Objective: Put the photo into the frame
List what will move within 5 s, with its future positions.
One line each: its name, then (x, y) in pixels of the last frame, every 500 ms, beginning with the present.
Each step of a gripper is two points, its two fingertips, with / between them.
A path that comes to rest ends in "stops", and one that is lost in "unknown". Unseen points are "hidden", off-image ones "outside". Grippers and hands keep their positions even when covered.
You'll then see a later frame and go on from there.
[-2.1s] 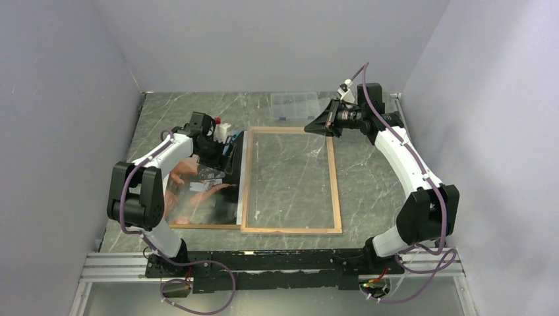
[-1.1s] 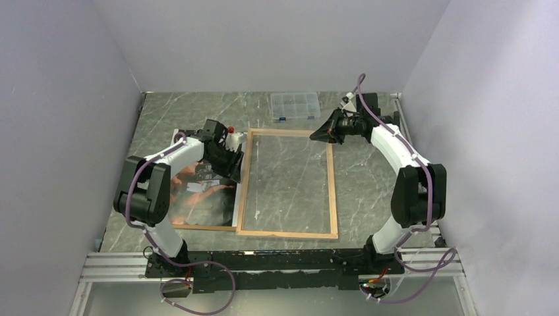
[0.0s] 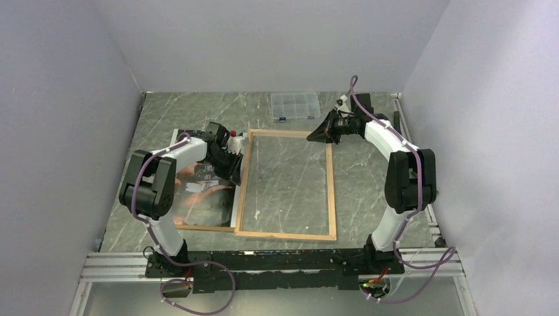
robot's right gripper: (308, 138)/(308, 138) (307, 138)/(307, 139) (307, 141)/(307, 141) (310, 147)/(310, 147) (312, 154)/(312, 154) (314, 154)/(314, 154) (306, 150)/(306, 150) (303, 147)/(307, 151) (301, 153)/(311, 162) (304, 161)/(311, 167) (305, 166)/(305, 166)

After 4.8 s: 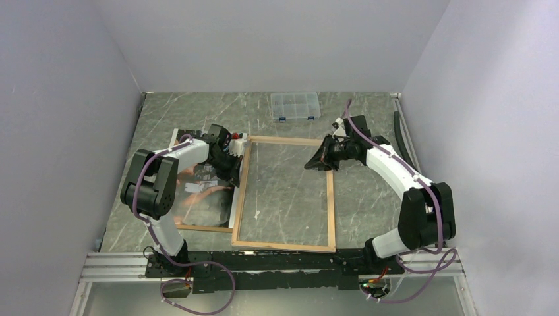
clear glazing sheet: (285, 187) (284, 186) (283, 184) (282, 183) (282, 185) (282, 187) (283, 192) (284, 196) (284, 199) (283, 195) (281, 189)
robot's left gripper: (239, 185)/(239, 185) (239, 185)/(239, 185) (239, 185)/(239, 185) (239, 186)/(239, 186) (239, 186)/(239, 186) (239, 186)/(239, 186) (239, 187)/(239, 187) (239, 187)/(239, 187) (239, 187)/(239, 187) (237, 183)/(237, 183) (237, 171)/(237, 171)
robot's right gripper: (306, 166)/(306, 166) (303, 163)/(303, 164) (298, 161)/(298, 161) (297, 156)/(297, 156) (296, 162)/(297, 162) (297, 164)/(297, 164) (306, 173)/(307, 173) (308, 183)/(308, 183) (308, 187)/(308, 187) (305, 177)/(305, 177) (302, 169)/(302, 169)

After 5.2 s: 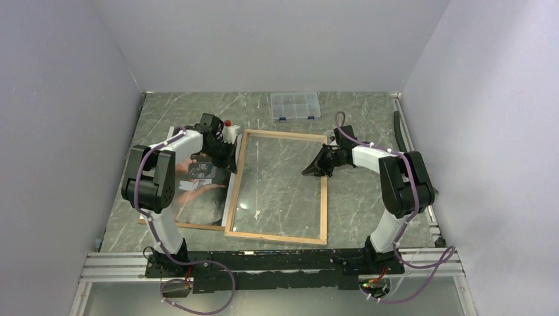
robot's right gripper: (303, 174)/(303, 174) (304, 175)/(304, 175) (302, 170)/(302, 170) (299, 163)/(299, 163) (295, 158)/(295, 158) (291, 153)/(291, 153) (290, 155)/(290, 155) (291, 157)/(291, 157) stops

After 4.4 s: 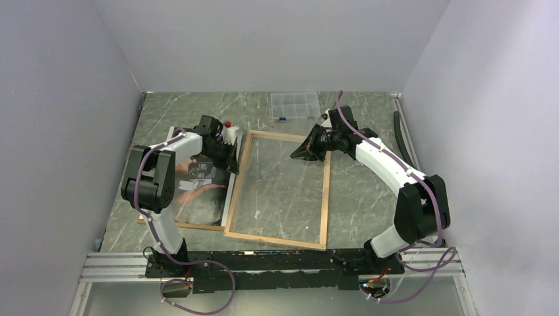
robot's right gripper: (291, 157)/(292, 157) (294, 159)/(294, 159) (286, 154)/(286, 154) (283, 154)/(283, 154) (295, 161)/(295, 161) (297, 166)/(297, 166) (296, 173)/(304, 177) (297, 174)/(304, 177) (296, 169)/(301, 172) (293, 169)/(306, 175) (297, 169)/(315, 173)

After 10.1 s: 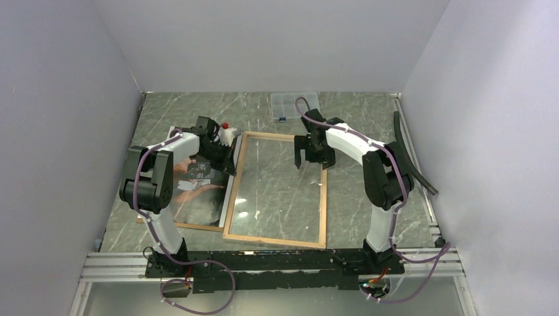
robot's right gripper: (298, 168)/(321, 168) (298, 166)/(321, 167) (299, 165)/(322, 164) (296, 162)/(319, 163) (287, 150)/(300, 155) (285, 152)/(293, 157) (288, 155)/(292, 157) (293, 157)/(294, 158) (298, 168)/(298, 168) (297, 169)/(297, 169) (294, 167)/(294, 167)

